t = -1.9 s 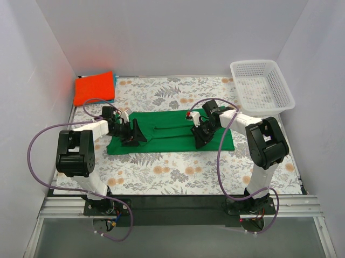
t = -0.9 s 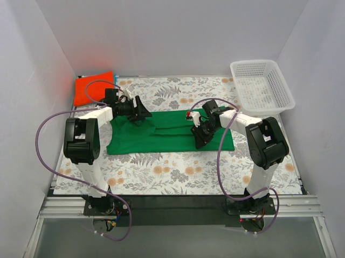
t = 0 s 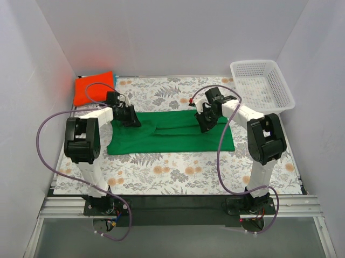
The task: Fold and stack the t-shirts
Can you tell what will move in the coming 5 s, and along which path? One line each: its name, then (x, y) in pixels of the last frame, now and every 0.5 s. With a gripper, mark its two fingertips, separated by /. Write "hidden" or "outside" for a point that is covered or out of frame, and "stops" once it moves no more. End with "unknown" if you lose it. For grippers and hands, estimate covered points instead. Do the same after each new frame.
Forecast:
green t-shirt: (170, 132) (170, 131) (170, 132) (170, 137) (170, 139) (175, 134) (174, 137) (172, 142) (169, 149) (168, 150) (165, 143)
robot's left gripper: (144, 123)/(144, 123) (142, 119)/(145, 115) (138, 119)/(142, 113) (138, 116)/(142, 112) (135, 130)/(140, 126) (141, 119)/(146, 116) (146, 101)/(154, 95) (147, 117)/(151, 112) (148, 119)/(151, 115) (151, 111)/(154, 108) (151, 106)/(156, 102)
robot's right gripper: (202, 131)/(203, 130) (211, 124)/(214, 121) (214, 130)/(216, 127) (214, 143)/(216, 141) (217, 132)/(218, 131) (220, 140)/(221, 139) (205, 168)/(206, 165) (200, 158)/(201, 157) (189, 176)/(189, 174) (185, 121)/(186, 120) (183, 113)/(185, 112)

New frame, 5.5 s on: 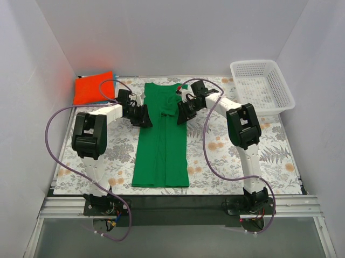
green t-shirt: (163, 137) (164, 131) (165, 126) (165, 123) (165, 123) (165, 123) (166, 122) (167, 118) (168, 115) (168, 110) (168, 107)
robot's left gripper: (151, 126)/(155, 122) (154, 115)/(157, 112) (148, 111)/(157, 102) (137, 132)/(147, 132) (141, 166)/(148, 173) (144, 168)/(149, 175) (146, 171)/(146, 171) (147, 168)/(147, 168) (150, 152)/(150, 152) (151, 122)/(151, 122) (152, 111)/(152, 111)
robot's right gripper: (177, 123)/(180, 122) (181, 111)/(184, 110) (184, 107)/(190, 103) (181, 154)/(182, 144) (186, 170)/(186, 161) (184, 172)/(184, 164) (181, 164)/(181, 164) (184, 165)/(184, 165) (185, 151)/(185, 151) (186, 122)/(186, 122) (184, 106)/(184, 106)

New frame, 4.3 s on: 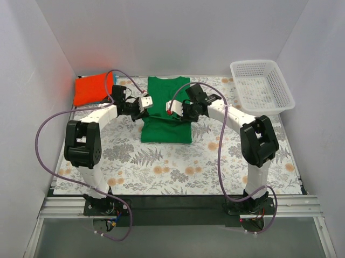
green t-shirt: (168, 111) (168, 108) (168, 107) (168, 107) (168, 104) (168, 104) (168, 130) (168, 136) (168, 135) (171, 161) (171, 161)
robot's left gripper: (151, 119)/(151, 119) (152, 111)/(152, 111) (143, 105)/(148, 108) (147, 131)/(152, 135) (150, 137)/(151, 138) (149, 128)/(149, 128) (146, 162)/(146, 162) (147, 136)/(147, 137) (149, 135)/(150, 136) (146, 159)/(149, 162) (161, 152)/(165, 157)
robot's right gripper: (186, 119)/(186, 119) (184, 105)/(184, 105) (187, 102)/(189, 92) (184, 132)/(184, 125) (186, 134)/(186, 132) (188, 124)/(188, 124) (192, 158)/(192, 158) (189, 134)/(189, 134) (187, 132)/(187, 132) (191, 159)/(192, 155) (176, 132)/(176, 132)

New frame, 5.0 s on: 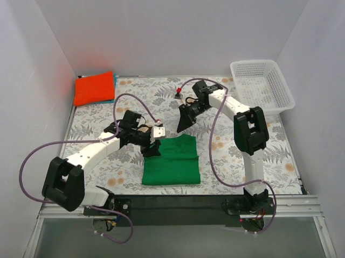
green t-shirt: (171, 161) (171, 161) (171, 161) (171, 161) (171, 161) (171, 158) (171, 157) (171, 157) (171, 155) stops
robot's left gripper: (160, 152)/(164, 157) (172, 155)/(175, 157) (173, 158)/(176, 159) (174, 158)/(176, 159) (174, 157)/(174, 157) (176, 149)/(176, 149) (174, 147)/(174, 147) (173, 155)/(173, 155) (173, 154)/(173, 154) (174, 138)/(174, 138) (172, 137)/(174, 139)
robot's right gripper: (177, 132)/(177, 131) (167, 139)/(167, 139) (166, 146)/(167, 146) (167, 150)/(167, 150) (167, 150)/(167, 150) (167, 151)/(167, 151) (168, 151)/(168, 151) (169, 138)/(169, 138) (170, 144)/(170, 144) stops

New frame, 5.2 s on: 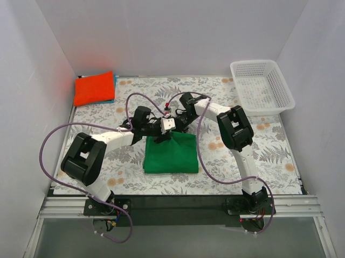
green t-shirt: (171, 153) (171, 153) (171, 153) (171, 153) (171, 153) (171, 152) (171, 152) (171, 148) (172, 144) stops
robot's left gripper: (170, 137)/(174, 141) (163, 135)/(167, 137) (150, 129)/(154, 126) (150, 133)/(154, 129) (150, 135)/(154, 130) (153, 134)/(156, 131) (153, 129)/(153, 129) (149, 130)/(149, 130) (149, 129)/(149, 129) (141, 120)/(145, 115) (159, 132)/(161, 127)
robot's right gripper: (172, 142)/(173, 141) (174, 126)/(178, 122) (193, 119)/(198, 115) (191, 133)/(195, 130) (191, 138)/(195, 135) (191, 138)/(194, 136) (193, 137)/(193, 137) (196, 128)/(196, 128) (195, 125)/(195, 125) (192, 113)/(200, 109) (180, 130)/(181, 130)

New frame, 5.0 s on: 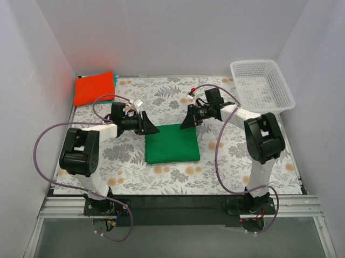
green t-shirt: (172, 143) (172, 135) (171, 133) stops
robot's left gripper: (158, 131)/(160, 126) (159, 122)/(160, 119) (168, 126)/(168, 126) (167, 139)/(167, 139) (168, 141)/(168, 141) (171, 148)/(171, 148) (163, 148)/(163, 148) (157, 150)/(157, 150) (160, 115)/(160, 115) (150, 112)/(150, 112) (131, 105)/(132, 92)
robot's right gripper: (180, 127)/(181, 127) (186, 123)/(186, 123) (179, 122)/(179, 122) (180, 142)/(180, 142) (177, 136)/(177, 136) (177, 151)/(177, 151) (186, 152)/(186, 152) (192, 150)/(192, 150) (181, 112)/(181, 112) (187, 113)/(187, 113) (188, 95)/(195, 94)

